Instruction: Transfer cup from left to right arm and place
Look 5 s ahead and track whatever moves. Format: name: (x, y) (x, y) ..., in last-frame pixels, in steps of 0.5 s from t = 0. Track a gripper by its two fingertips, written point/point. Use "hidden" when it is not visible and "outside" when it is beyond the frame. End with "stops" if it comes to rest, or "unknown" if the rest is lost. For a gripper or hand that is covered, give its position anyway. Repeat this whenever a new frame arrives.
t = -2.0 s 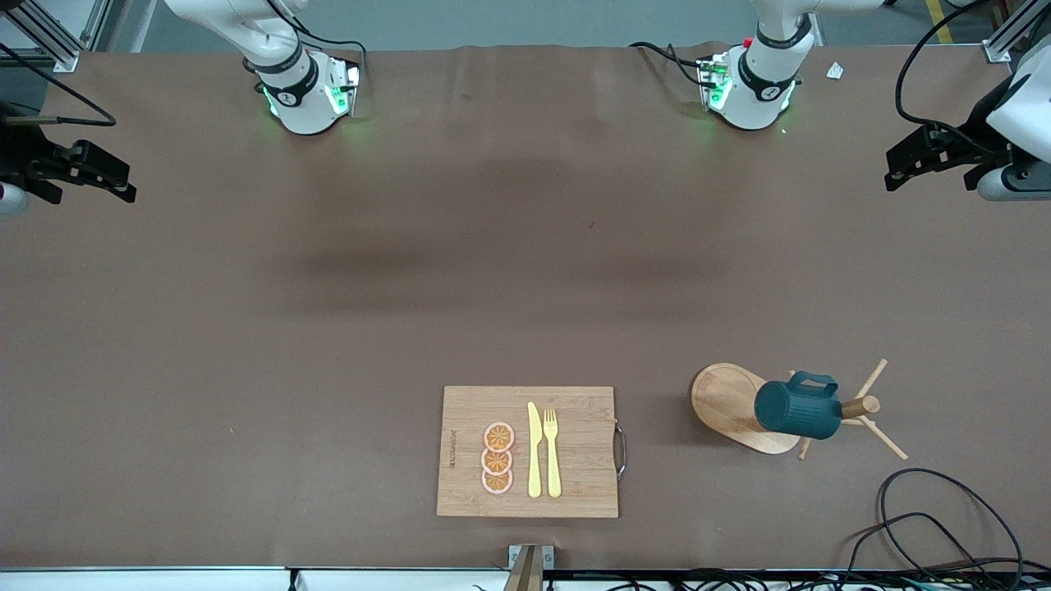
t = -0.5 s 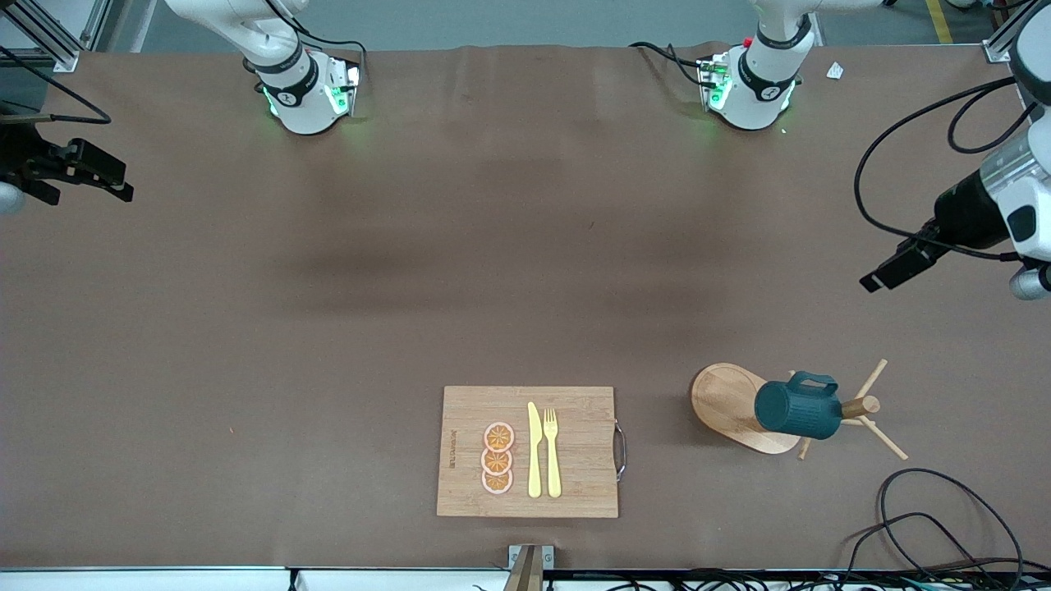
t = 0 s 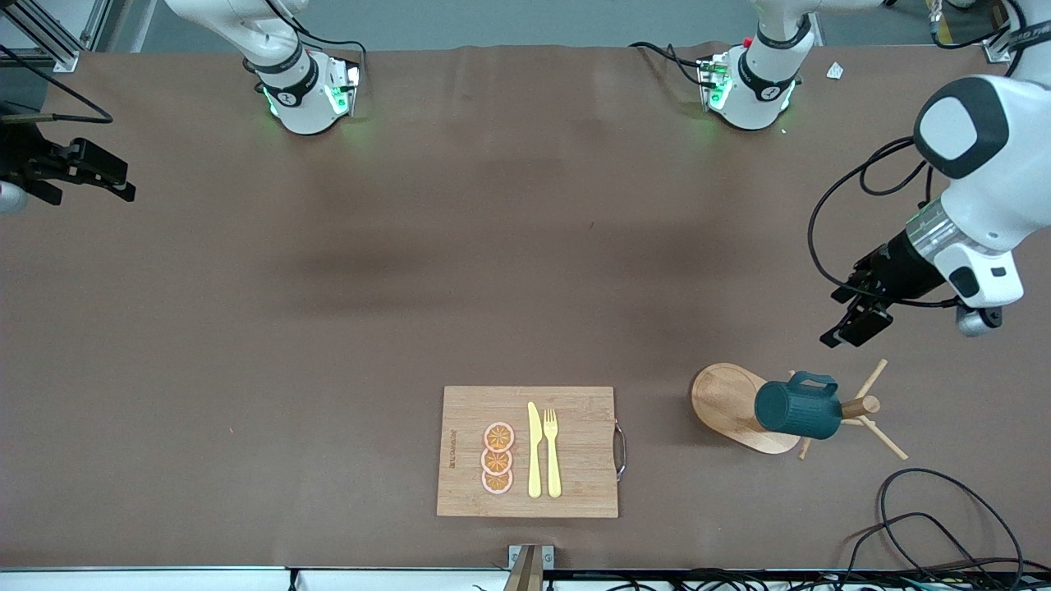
dark teal mug: (798, 407) (798, 407) (798, 407) (798, 407) (798, 407) (798, 407) (798, 407) (797, 407) (788, 407) (743, 392) (665, 368)
robot's left gripper: (826, 343)/(834, 302) (822, 366)/(821, 322) (838, 398)/(817, 350) (831, 413)/(809, 364) (818, 425)/(797, 377) (809, 431)/(789, 382) (802, 433)/(782, 385) (800, 432)/(783, 390) (797, 433)/(780, 391) (745, 414)/(745, 373) (636, 370)/(667, 342)

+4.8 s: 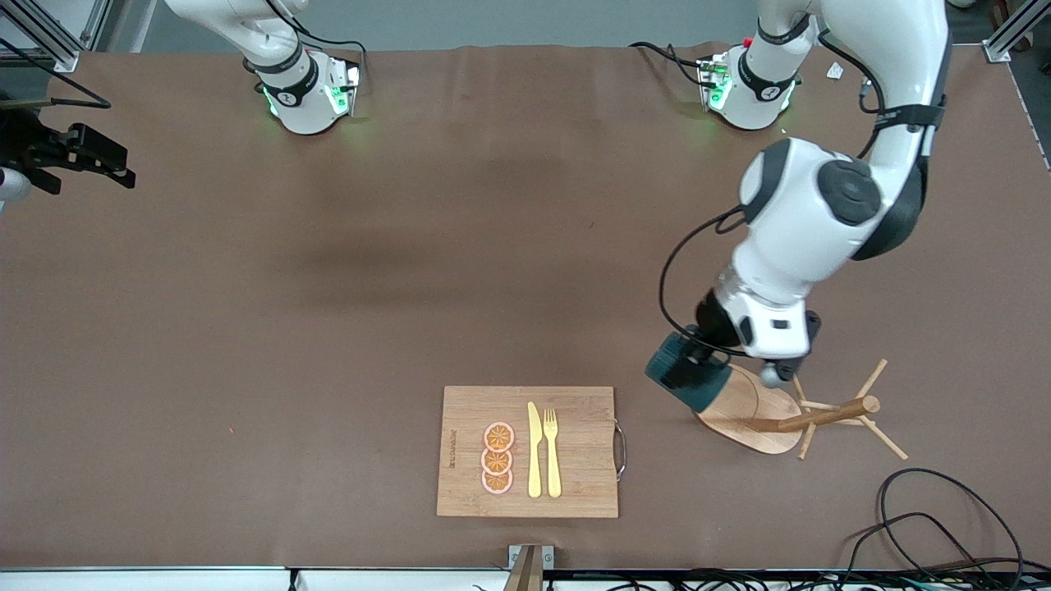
dark teal mug: (688, 371) (614, 360) (547, 329) (511, 304) (494, 294) stops
robot's left gripper: (668, 383)/(691, 350) (579, 356)/(619, 337) (518, 325)/(559, 312) (489, 304)/(528, 295) (477, 301)/(514, 296) (475, 299)/(511, 296) (465, 281)/(506, 277) (453, 230)/(493, 220) (442, 183)/(484, 166) (499, 225)/(544, 198) (627, 290)/(678, 258)
robot's right gripper: (62, 187)/(131, 182) (62, 187)/(131, 182) (63, 187)/(131, 182) (63, 187)/(131, 181) (63, 187)/(131, 181) (63, 187)/(131, 181) (63, 187)/(132, 181) (69, 188)/(137, 182) (113, 185)/(173, 182) (230, 161)/(289, 167) (289, 203)/(345, 209)

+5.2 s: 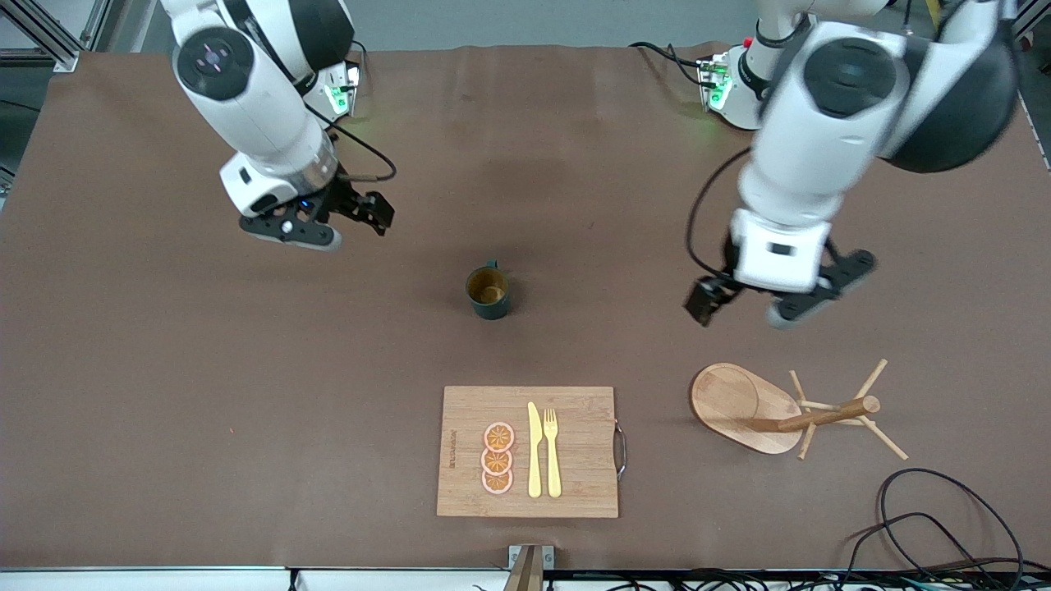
dark teal mug: (488, 292) (488, 292) (488, 292) (488, 292) (488, 292) (488, 292) (488, 292) (487, 292) (485, 291) (413, 255) (318, 221)
robot's left gripper: (702, 320)/(752, 289) (777, 306)/(835, 281) (862, 278)/(930, 267) (916, 234)/(989, 227) (893, 203)/(967, 201) (884, 201)/(958, 200) stops
robot's right gripper: (327, 220)/(380, 229) (379, 268)/(428, 275) (400, 271)/(449, 274) (420, 276)/(467, 278) (434, 284)/(479, 284) (447, 286)/(485, 287) (457, 292)/(482, 293) (468, 293)/(474, 293) (464, 290)/(466, 290) (401, 252)/(403, 252) (275, 211)/(277, 211)

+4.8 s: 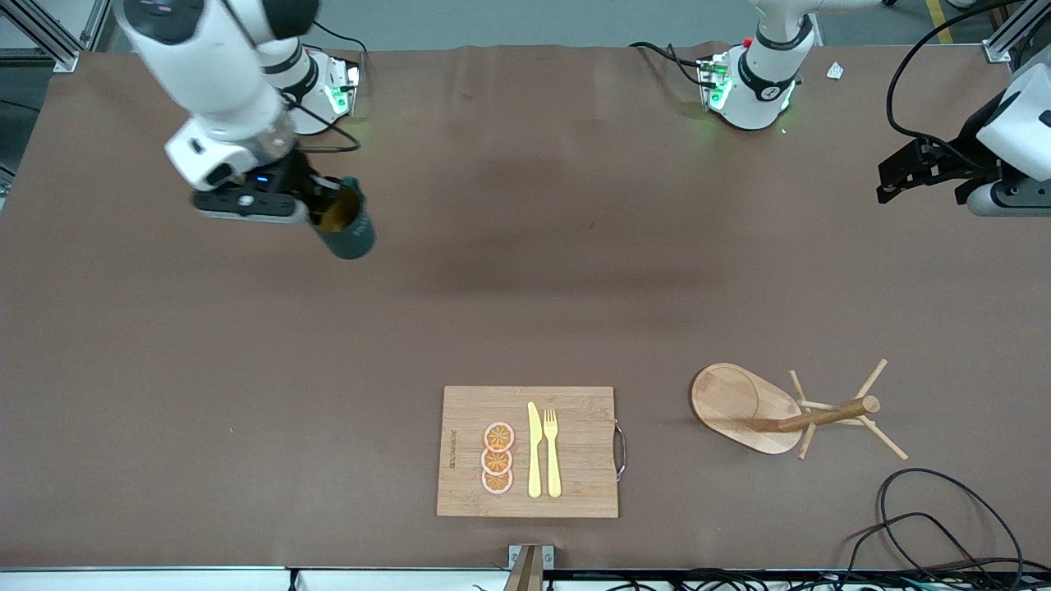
dark teal mug: (342, 222) (268, 220) (199, 228) (187, 235) (196, 237) (219, 251) (228, 264) (239, 271) stops
robot's right gripper: (315, 219)/(318, 219) (232, 215)/(234, 215) (168, 237)/(170, 236) (169, 255)/(171, 253) (183, 254)/(183, 252) (213, 268)/(213, 266) (219, 282)/(219, 280) (231, 288)/(231, 286) (237, 291)/(238, 285) (236, 306)/(241, 271) (214, 306)/(217, 261)

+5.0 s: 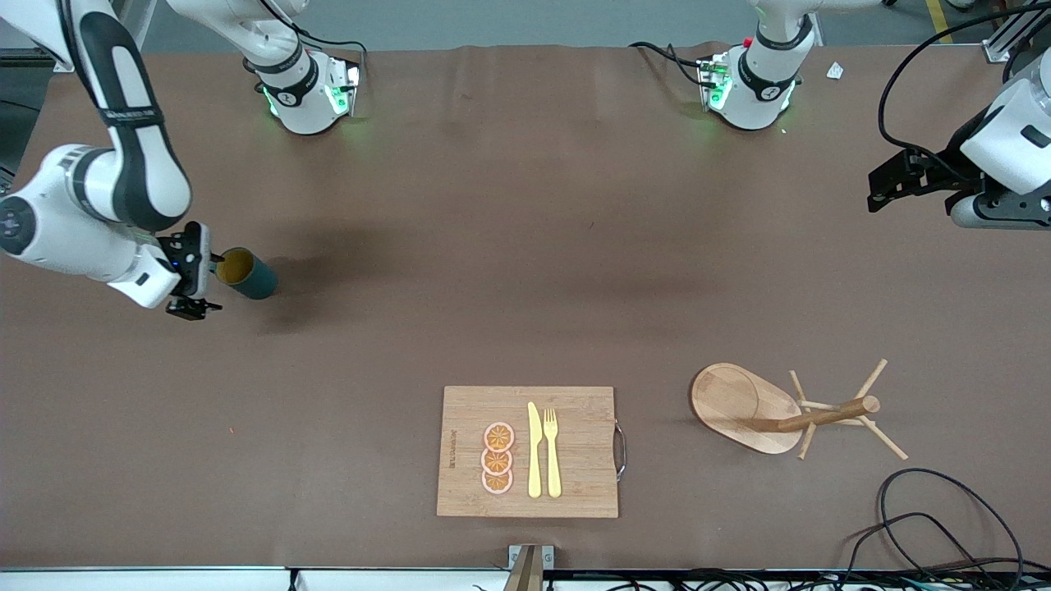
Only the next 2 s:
robot's right gripper: (216, 306)/(219, 261) (163, 277)/(180, 230) (106, 219)/(153, 184) (59, 197)/(117, 181) (14, 185)/(78, 174)

